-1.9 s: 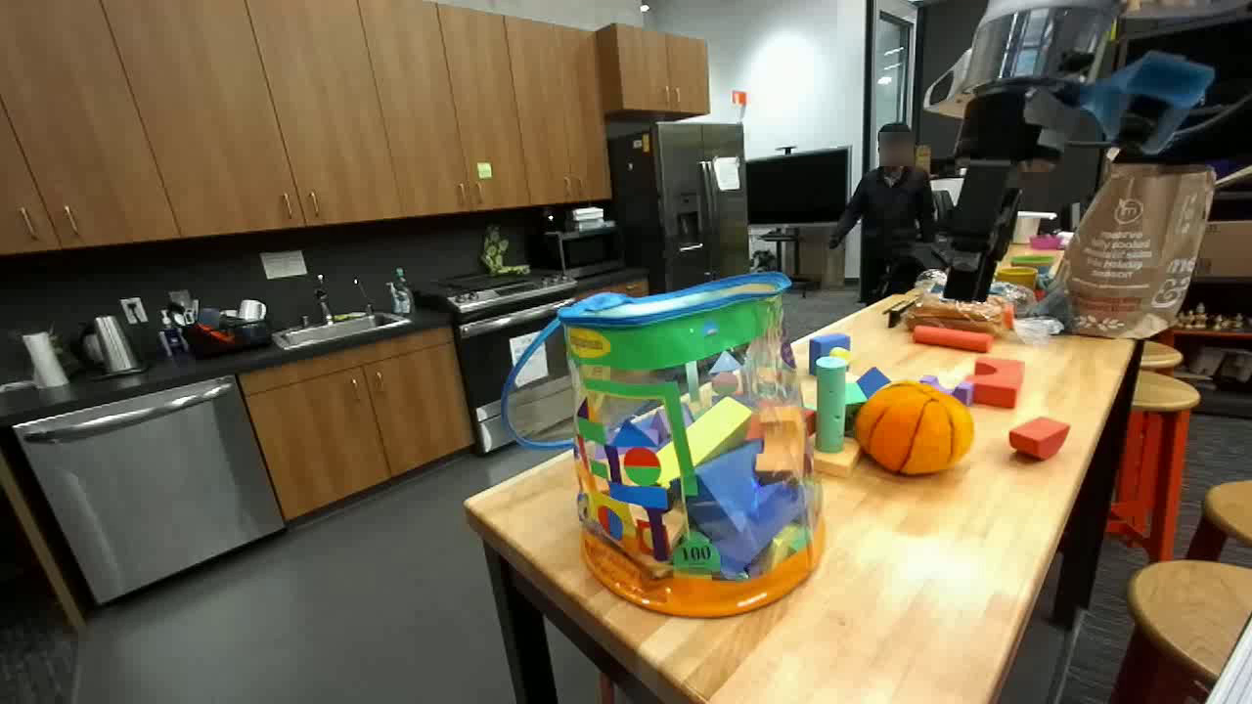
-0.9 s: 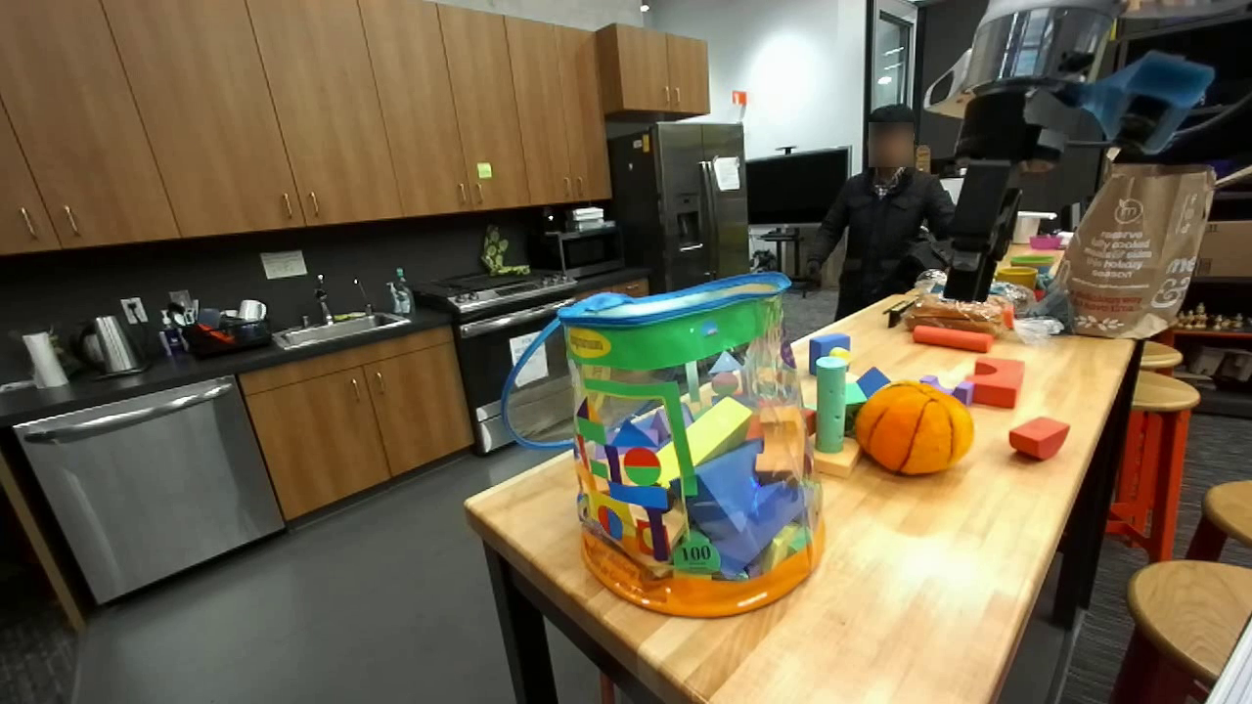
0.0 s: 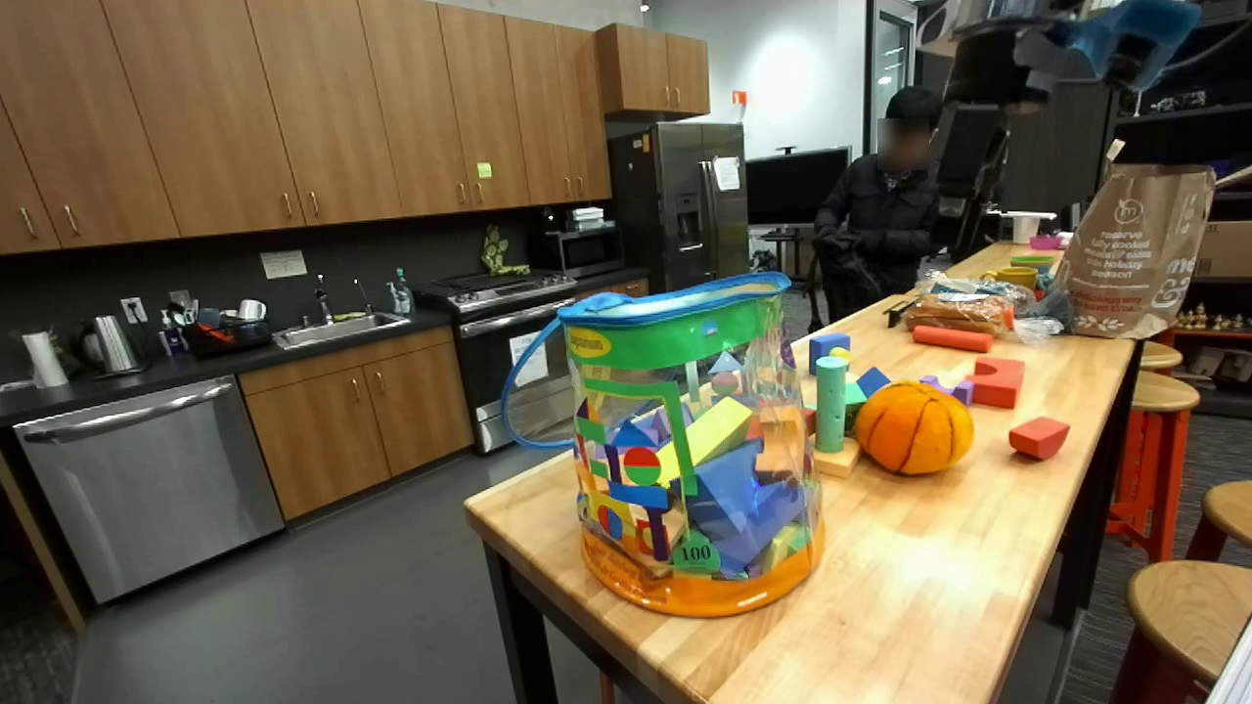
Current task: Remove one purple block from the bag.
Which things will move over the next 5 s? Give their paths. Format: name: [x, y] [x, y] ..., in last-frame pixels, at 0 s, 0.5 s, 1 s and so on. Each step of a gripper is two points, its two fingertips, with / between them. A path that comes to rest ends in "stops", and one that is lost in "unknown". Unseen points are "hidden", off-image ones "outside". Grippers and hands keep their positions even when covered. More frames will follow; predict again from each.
gripper: [955, 247]/[941, 249] [856, 192]/[840, 200] [736, 198]/[717, 224] [693, 228]/[673, 258] [693, 224]/[673, 253] [681, 235]/[661, 264] [661, 265]/[640, 294] [645, 308]/[619, 339] [640, 346]/[613, 378] [649, 377]/[621, 410] [664, 379]/[626, 407]

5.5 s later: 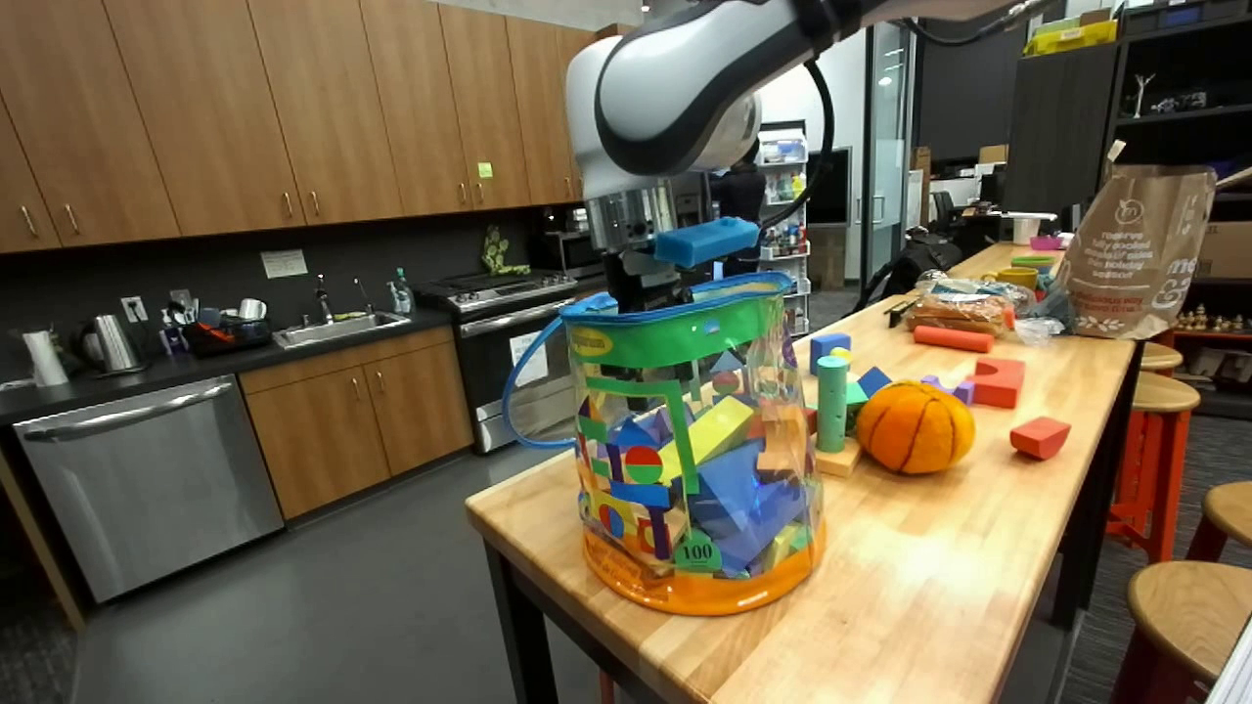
gripper: [684, 382]/[642, 411] [683, 383]/[642, 412] [677, 419]/[638, 450] [686, 396]/[641, 428] [696, 379]/[647, 410] [694, 398]/[645, 429] [699, 398]/[649, 429] [699, 408]/[649, 439] [699, 409]/[649, 440] [702, 411]/[652, 441] [710, 411]/[660, 441]

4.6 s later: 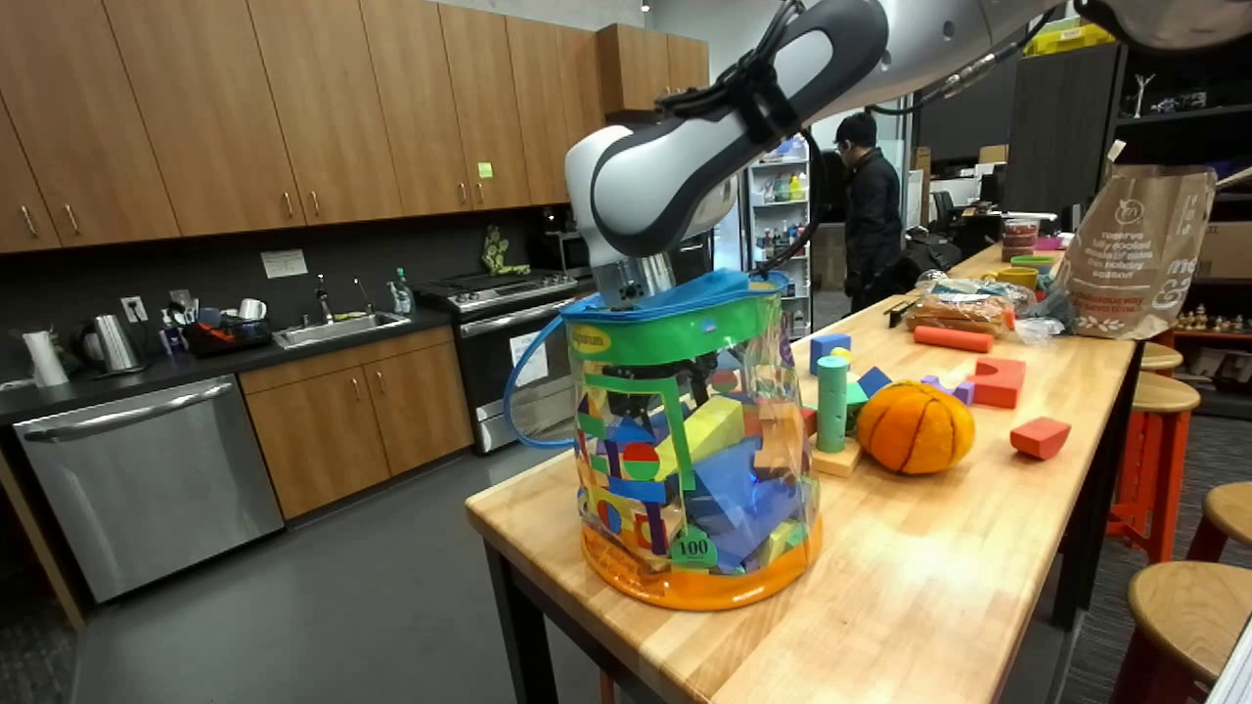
gripper: [703, 411]/[653, 441] [711, 413]/[661, 443] [708, 423]/[670, 447] [699, 421]/[674, 437] [688, 358]/[688, 358] [698, 303]/[688, 310] [701, 303]/[680, 319] [698, 346]/[657, 377] [652, 411]/[615, 442] [631, 423]/[598, 454] [625, 432]/[599, 454]

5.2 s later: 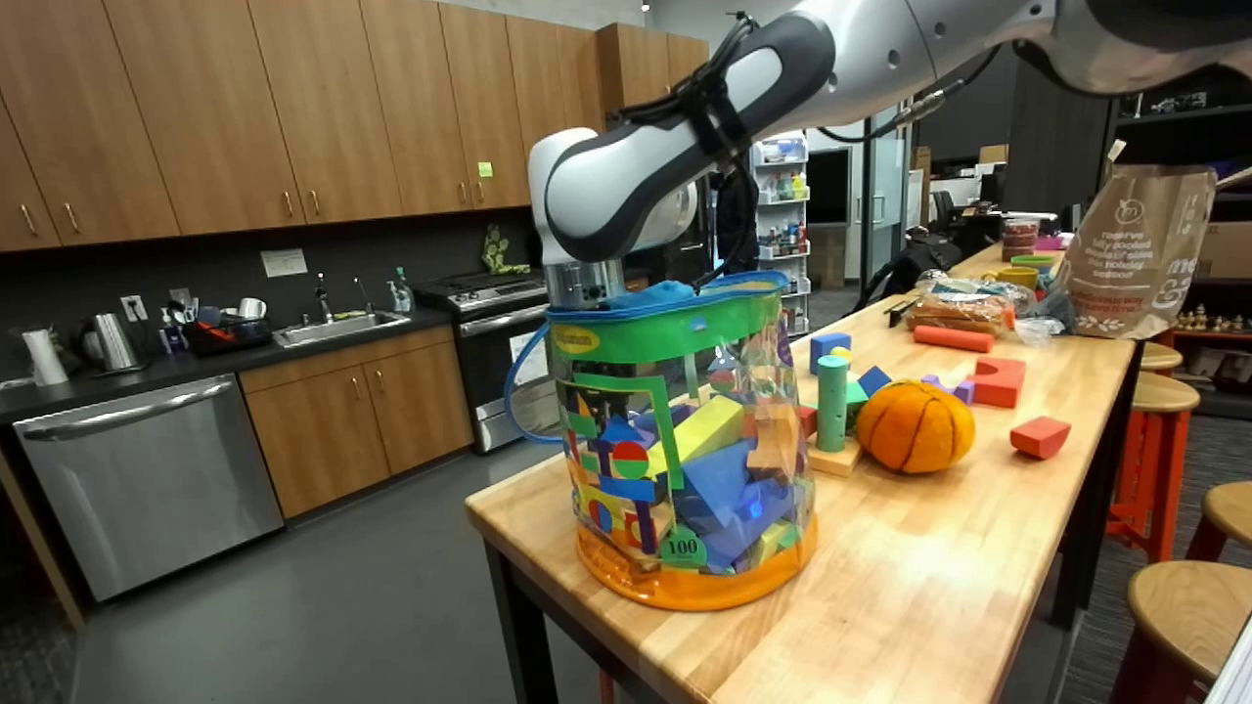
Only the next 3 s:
purple block: [632, 426] [632, 426] [640, 399] [676, 318] [717, 248] [771, 231] [828, 262]
gripper: [621, 435]/[604, 450] [629, 434]/[613, 447] [645, 403]/[628, 416] [674, 316]/[656, 329] [711, 239]/[690, 254] [775, 219]/[750, 233] [838, 257]/[814, 268]

